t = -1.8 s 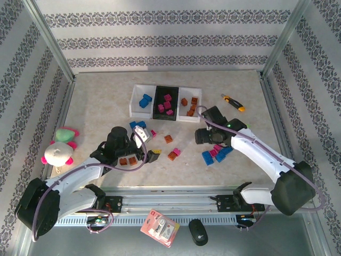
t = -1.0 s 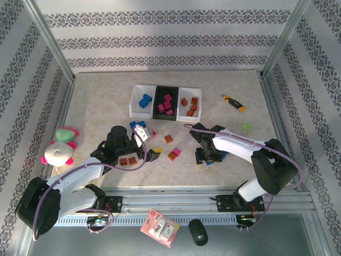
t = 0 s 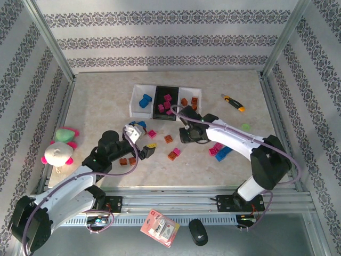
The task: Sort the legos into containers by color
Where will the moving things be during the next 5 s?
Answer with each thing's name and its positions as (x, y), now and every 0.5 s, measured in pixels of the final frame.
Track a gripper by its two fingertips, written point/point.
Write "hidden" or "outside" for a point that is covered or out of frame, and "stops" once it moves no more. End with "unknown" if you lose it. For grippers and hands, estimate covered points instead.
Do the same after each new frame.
long blue lego brick: hidden (145, 99) (144, 100) (143, 103) (141, 106) (141, 106) (141, 106) hidden hidden hidden hidden
orange lego brick: (123, 162) (123, 162) hidden hidden hidden hidden hidden hidden hidden hidden (185, 108)
robot's left gripper: (143, 128)/(155, 143) (131, 130)/(147, 140) (122, 132)/(141, 138) (113, 148)/(132, 148) (116, 160)/(129, 158) (116, 164)/(127, 163) (120, 162)/(126, 161) (133, 133)/(139, 133) (168, 103)/(174, 103) (179, 100)/(191, 101) (161, 99)/(178, 101)
robot's right gripper: (185, 138)/(189, 138) (151, 102)/(155, 102) (141, 99)/(152, 95) (154, 100)/(167, 95) (159, 115)/(172, 109) (159, 115)/(172, 109) (157, 116)/(170, 110) (166, 119)/(180, 114) (186, 121)/(201, 116) (192, 123)/(207, 119) (181, 138)/(195, 133)

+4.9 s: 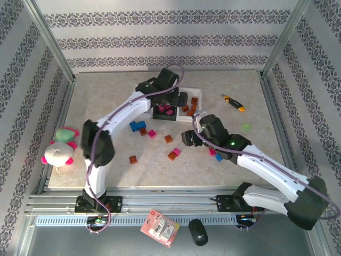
orange lego brick: (168, 139) hidden hidden hidden hidden hidden hidden hidden hidden (187, 105) (187, 105)
robot's left gripper: (166, 97)/(183, 100) (137, 121)/(156, 125) (127, 128)/(146, 132) (126, 129)/(146, 132) (127, 136)/(146, 136) (122, 149)/(141, 147) (123, 161)/(138, 159) (127, 162)/(134, 161) (134, 149)/(140, 148) (163, 110)/(168, 111) (183, 99)/(187, 100)
robot's right gripper: (184, 134)/(199, 129) (169, 143)/(182, 139) (163, 142)/(171, 139) (167, 130)/(172, 128) (185, 106)/(190, 105) (182, 101)/(195, 99) (173, 110)/(187, 105) (173, 110)/(187, 104) (176, 107)/(191, 102) (188, 114)/(204, 108) (198, 118)/(214, 113)

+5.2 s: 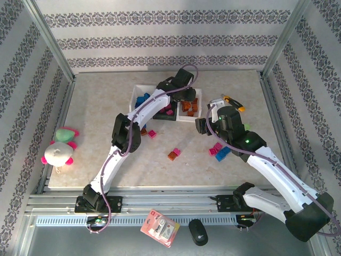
long blue lego brick: (226, 150) (226, 150) (226, 150) (226, 150) (213, 135) (196, 117) hidden hidden (143, 110) stops
robot's left gripper: (186, 95)/(191, 96) (182, 96)/(196, 98) (179, 102)/(191, 110) (178, 113)/(187, 128) (176, 116)/(184, 133) (158, 124)/(170, 140) (139, 133)/(154, 144) (134, 132)/(151, 141) (125, 127)/(143, 128) (122, 125)/(138, 120) (126, 126)/(136, 122)
robot's right gripper: (199, 119)/(214, 115) (211, 119)/(227, 120) (230, 139)/(241, 149) (226, 146)/(235, 155) (228, 148)/(232, 152) (210, 120)/(215, 122) (162, 97)/(167, 97) (142, 91)/(150, 90) (150, 91)/(163, 89) (170, 108)/(183, 105) (172, 111)/(186, 107)

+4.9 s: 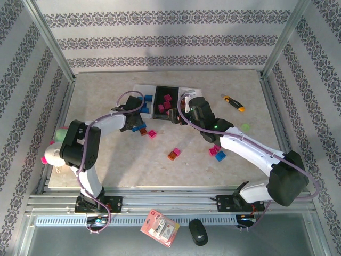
blue lego brick: (134, 126) (132, 128) hidden hidden hidden (148, 101) stops
pink lego brick: (177, 151) (177, 151) (177, 151) (177, 151) (177, 151) (177, 151) (177, 151) (179, 152) hidden hidden (161, 111)
robot's left gripper: (125, 126)/(136, 122) (128, 126)/(133, 124) (128, 109)/(133, 107) (140, 91)/(145, 90) (139, 91)/(152, 90) (128, 94)/(146, 96) (132, 114)/(147, 126) (135, 120)/(148, 132) (135, 121)/(149, 135) (129, 126)/(146, 135) (127, 127)/(145, 134)
robot's right gripper: (172, 111)/(186, 107) (172, 111)/(186, 108) (168, 112)/(182, 108) (164, 114)/(178, 109) (167, 115)/(181, 110) (167, 129)/(182, 127) (170, 146)/(183, 150) (176, 153)/(182, 156) (173, 141)/(178, 143) (163, 107)/(168, 108) (160, 102)/(170, 103)

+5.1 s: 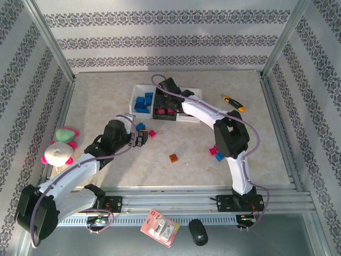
orange lego brick: hidden (143, 133) (143, 133) (144, 133) (144, 133) hidden hidden (189, 108) stops
robot's left gripper: (128, 127)/(145, 132) (129, 129)/(144, 125) (137, 133)/(147, 127) (139, 134)/(145, 131) (146, 126)/(151, 124) (175, 105)/(180, 105) (186, 100)/(195, 102) (182, 99)/(196, 110) (185, 115)/(193, 135) (184, 123)/(189, 143) (171, 126)/(180, 144)
robot's right gripper: (159, 102)/(171, 102) (166, 109)/(180, 107) (172, 114)/(186, 112) (174, 116)/(188, 113) (179, 117)/(193, 115) (195, 119)/(210, 116) (199, 122)/(214, 120) (221, 129)/(236, 134) (220, 149)/(231, 157) (219, 154)/(224, 160) (208, 140)/(213, 142)

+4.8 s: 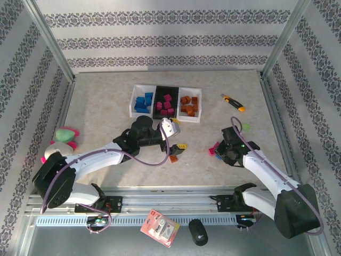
square blue lego brick: (220, 155) hidden hidden hidden (147, 106) stops
robot's left gripper: (180, 125)/(187, 145) (152, 127)/(166, 141) (135, 134)/(152, 144) (135, 135)/(152, 145) (143, 130)/(160, 137) (153, 145)/(168, 145) (167, 156)/(181, 159) (167, 159)/(178, 162) (168, 158)/(176, 160) (171, 156)/(176, 157) (177, 130)/(182, 132)
robot's right gripper: (218, 152)/(222, 156) (183, 122)/(189, 123) (147, 98)/(152, 97) (141, 92)/(151, 90) (161, 98)/(174, 96) (191, 117)/(204, 116) (198, 120)/(211, 120) (199, 123)/(212, 123) (201, 122)/(215, 122) (203, 123)/(216, 123) (208, 122)/(221, 122)

